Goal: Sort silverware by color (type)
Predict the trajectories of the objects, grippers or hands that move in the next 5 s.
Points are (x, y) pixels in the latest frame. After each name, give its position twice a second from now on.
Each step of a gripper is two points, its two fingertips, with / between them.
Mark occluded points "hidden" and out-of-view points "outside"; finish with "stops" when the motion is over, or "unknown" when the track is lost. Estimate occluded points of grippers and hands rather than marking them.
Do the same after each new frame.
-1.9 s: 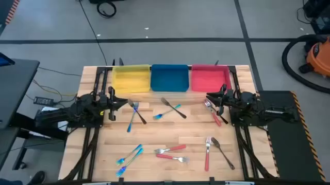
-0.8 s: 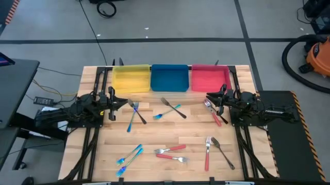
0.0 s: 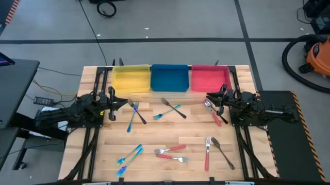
robot's right gripper: (206, 96)/(207, 94) (206, 96)/(207, 94) (206, 96)/(207, 94) (208, 92)/(209, 89) (210, 88)/(211, 86) (210, 87)/(211, 85) (207, 90)/(209, 86) (208, 89)/(209, 86) (208, 89)/(209, 85) (208, 89)/(209, 85) (210, 87)/(211, 84)

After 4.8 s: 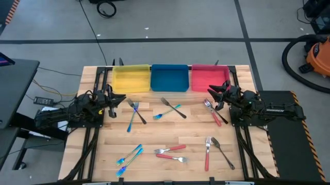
robot's left gripper: (126, 95)/(126, 96) (125, 94)/(126, 96) (125, 94)/(125, 96) (124, 93)/(124, 95) (125, 93)/(125, 94) (132, 91)/(133, 92) (133, 90)/(133, 91) (133, 89)/(133, 91) stops
robot's right gripper: (208, 89)/(209, 86) (209, 87)/(210, 84) (209, 88)/(210, 85) (203, 87)/(204, 84) (184, 91)/(186, 88) (172, 99)/(174, 96) (169, 107)/(171, 104) (169, 109)/(170, 106) (170, 106)/(171, 104) stops

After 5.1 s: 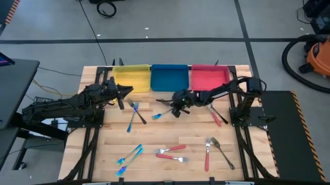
dark metal fork: (174, 106) (186, 95) (197, 85) (207, 77) (208, 81) stops
robot's left gripper: (133, 87)/(133, 88) (132, 85)/(133, 87) (132, 85)/(133, 86) (132, 85)/(133, 87) (132, 85)/(133, 87) (132, 85)/(133, 87) (132, 86)/(133, 87) (133, 86)/(133, 87) (134, 89)/(135, 90) (139, 105)/(140, 106) (136, 119)/(136, 121)
robot's right gripper: (170, 106)/(171, 105) (179, 93)/(179, 93) (201, 74)/(202, 74) (203, 77)/(204, 76) (204, 80)/(205, 80) (204, 81)/(205, 81) (203, 81)/(205, 79) (195, 80)/(197, 78) (190, 89)/(192, 86) (185, 102)/(185, 99) (184, 107)/(185, 104)

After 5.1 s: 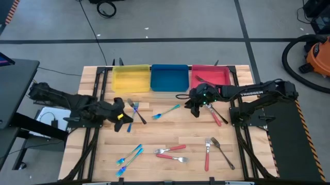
robot's left gripper: (133, 120)/(133, 121) (134, 129)/(134, 130) (136, 140)/(136, 142) (130, 143)/(131, 147) (126, 145)/(128, 149) (128, 151)/(130, 156) stops
robot's right gripper: (184, 107)/(185, 104) (184, 112)/(184, 109) (184, 115)/(185, 112) stops

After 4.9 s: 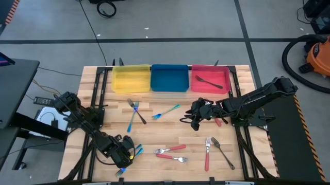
iridescent blue fork: (129, 155) (128, 154) (132, 142) (135, 125) (133, 94) (133, 76) (135, 75) (134, 79) stops
robot's left gripper: (127, 150)/(129, 154) (127, 151)/(127, 151) (130, 147)/(130, 147) (137, 123)/(137, 123) (132, 93)/(132, 93) (133, 74)/(133, 74) (136, 75)/(136, 75) (134, 80)/(134, 80) (134, 79)/(135, 81) (141, 77)/(142, 79) (145, 85)/(145, 88)
robot's right gripper: (185, 116)/(186, 113) (185, 116)/(186, 113) (185, 116)/(186, 113) (184, 115)/(185, 112) (184, 110)/(185, 107) (183, 101)/(185, 98) (185, 94)/(187, 91) (187, 89)/(189, 86) (187, 89)/(189, 86) (194, 103)/(197, 101) (187, 124)/(187, 121)

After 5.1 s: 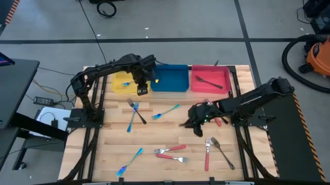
red-handled fork: (171, 149) (171, 149) (170, 149) (170, 148) (170, 147) (172, 139) (175, 131) stops
robot's left gripper: (145, 87)/(146, 90) (145, 98)/(145, 101) (142, 103)/(142, 107) (140, 104)/(140, 107) (140, 104)/(140, 107) (139, 104)/(139, 107) (138, 96)/(138, 100) (137, 92)/(137, 95) (138, 90)/(138, 93) stops
robot's right gripper: (185, 128)/(185, 124) (176, 142)/(175, 138) (169, 151)/(167, 147) (169, 152)/(167, 147) (170, 149)/(170, 146) (171, 145)/(171, 143) (173, 123)/(173, 123) (173, 125)/(172, 122) (173, 131)/(171, 127) stops

